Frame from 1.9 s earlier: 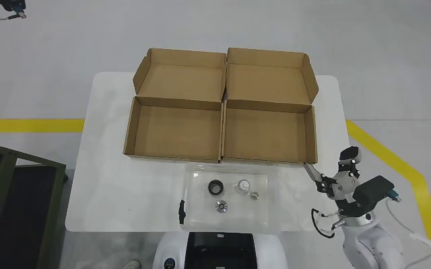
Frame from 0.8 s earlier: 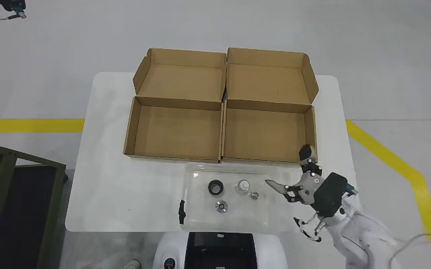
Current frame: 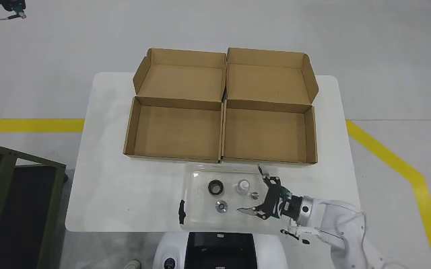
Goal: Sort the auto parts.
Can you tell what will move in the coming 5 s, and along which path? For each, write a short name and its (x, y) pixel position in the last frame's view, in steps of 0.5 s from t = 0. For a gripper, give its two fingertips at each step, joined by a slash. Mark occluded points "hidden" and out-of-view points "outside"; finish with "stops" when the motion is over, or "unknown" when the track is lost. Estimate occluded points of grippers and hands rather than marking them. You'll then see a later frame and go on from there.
white plastic bottle: (243, 186) (243, 186) (243, 186) (243, 183) (244, 178) (252, 170) (269, 158) (278, 147) (256, 141) (249, 134) (244, 133)
robot's right gripper: (238, 211)/(255, 166) (236, 211)/(250, 171) (233, 200)/(242, 174) (234, 192)/(238, 178) (231, 189)/(237, 173) (252, 165)/(258, 151) (285, 142)/(288, 133) (281, 144)/(285, 135) (248, 138)/(258, 129) (242, 129)/(252, 121) (237, 130)/(247, 123)

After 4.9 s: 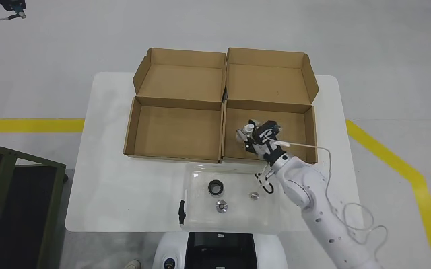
small metal part with yellowish cap: (254, 196) (254, 196) (254, 196) (254, 196) (254, 196) (254, 196) hidden hidden hidden hidden (235, 188)
robot's right gripper: (238, 129)/(248, 122) (233, 135)/(248, 124) (232, 148)/(266, 119) (237, 198)/(259, 155) (247, 217)/(262, 171) (247, 213)/(258, 177) (247, 206)/(254, 182) (248, 205)/(254, 184) (248, 200)/(251, 191) (241, 197)/(243, 189) (226, 191)/(230, 182)

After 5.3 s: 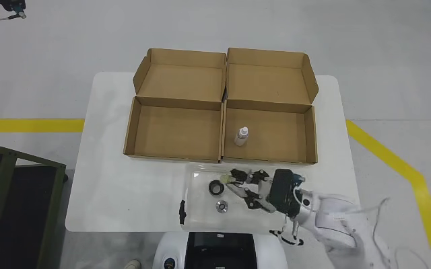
small metal part with yellowish cap: (231, 180) (246, 168) (257, 156) (262, 147) (263, 144) (262, 143) (260, 143) (259, 148) stops
robot's right gripper: (227, 182)/(231, 172) (246, 168)/(249, 159) (259, 159)/(262, 150) (261, 144)/(266, 138) (261, 138)/(266, 133) (255, 138)/(260, 133) (254, 138)/(258, 133) (247, 145)/(262, 128) (245, 153)/(261, 131) (236, 191)/(249, 160) (233, 211)/(244, 178)

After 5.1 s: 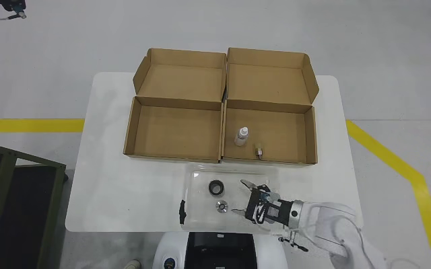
silver metal cylinder: (222, 206) (222, 206) (222, 206) (222, 206) (221, 207) (222, 202) (237, 178) (254, 165) (253, 162) (241, 160) (222, 153)
robot's right gripper: (232, 212)/(243, 180) (227, 221)/(232, 191) (222, 221)/(226, 197) (218, 218)/(220, 197) (218, 212)/(219, 199) (217, 210)/(219, 195) (228, 183)/(232, 167) (257, 168)/(259, 153) (258, 166)/(261, 151) (233, 163)/(237, 150) (203, 148)/(209, 136)

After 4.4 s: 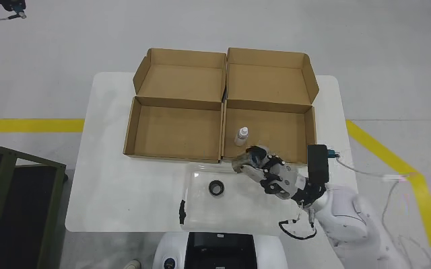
silver metal cylinder: (245, 161) (226, 155) (207, 148) (187, 141) hidden hidden hidden hidden (189, 146) stops
robot's right gripper: (242, 164)/(246, 151) (208, 148)/(215, 137) (188, 145)/(194, 134) (179, 141)/(185, 130) (180, 143)/(185, 133) (180, 149)/(188, 134) (164, 155)/(184, 117) (170, 177)/(186, 128) (201, 202)/(211, 153) (213, 210)/(219, 168) (213, 201)/(219, 171)

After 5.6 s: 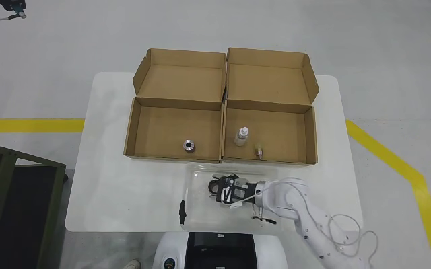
large dark metal sleeve: (215, 187) (209, 185) (203, 172) (214, 146) (237, 126) (230, 125) (211, 133) (204, 131) (197, 128) stops
robot's right gripper: (211, 196)/(215, 176) (205, 196)/(209, 176) (191, 187)/(198, 163) (212, 147)/(222, 126) (232, 130)/(241, 112) (223, 130)/(235, 111) (200, 140)/(214, 123) (193, 133)/(205, 118) (190, 133)/(202, 119) (191, 136)/(202, 122) (188, 143)/(207, 120)

